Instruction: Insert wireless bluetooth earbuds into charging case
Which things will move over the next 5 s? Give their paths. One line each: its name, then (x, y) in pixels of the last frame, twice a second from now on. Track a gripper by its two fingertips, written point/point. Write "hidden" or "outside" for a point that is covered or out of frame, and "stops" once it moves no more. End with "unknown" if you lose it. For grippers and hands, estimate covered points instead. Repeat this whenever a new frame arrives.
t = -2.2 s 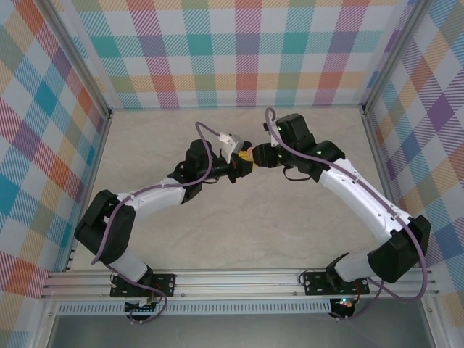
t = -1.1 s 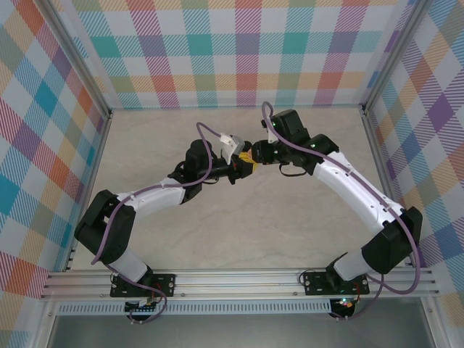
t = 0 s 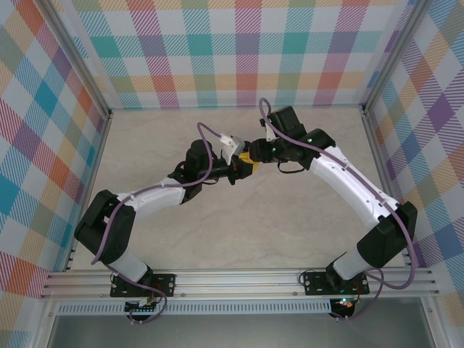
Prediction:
pink round charging case: hidden hidden (252, 155) (252, 155) (254, 155) (258, 155) (262, 158) (262, 161) (262, 163) hidden hidden
pink wireless earbud: hidden hidden hidden hidden (256, 156) (261, 157) (265, 160) hidden hidden hidden hidden
robot's left gripper: (255, 159)/(257, 162) (254, 158)/(256, 161) (254, 158)/(257, 162) (254, 159)/(257, 163) (254, 159)/(256, 163) (260, 158)/(262, 162) (263, 161)/(264, 166) (263, 164)/(264, 168) (262, 162)/(263, 166) (252, 158)/(255, 160) (242, 171)/(245, 170)
robot's right gripper: (255, 151)/(266, 150) (258, 146)/(267, 145) (259, 148)/(266, 147) (259, 152)/(267, 151) (274, 149)/(282, 149) (275, 154)/(281, 154) (265, 154)/(270, 155) (263, 152)/(267, 152) (267, 149)/(272, 148) (286, 152)/(293, 152) (287, 154)/(294, 154)

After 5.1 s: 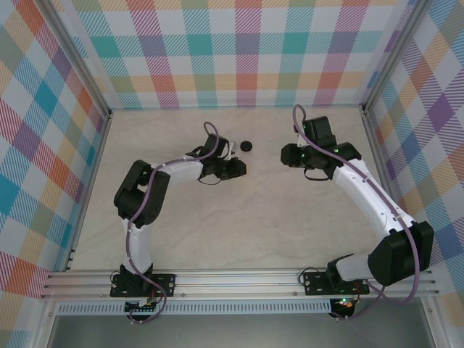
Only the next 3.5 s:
robot's left gripper: (242, 172)/(245, 172) (245, 174)/(248, 173) (239, 173)/(252, 171) (213, 160)/(230, 161) (158, 168)/(184, 169) (140, 176)/(166, 176) (146, 172)/(170, 172) (149, 174)/(174, 174)
robot's right gripper: (287, 154)/(294, 155) (286, 158)/(294, 159) (288, 159)/(297, 160) (305, 167)/(320, 168) (328, 175)/(344, 178) (328, 171)/(344, 175) (321, 164)/(338, 166) (317, 165)/(334, 166)

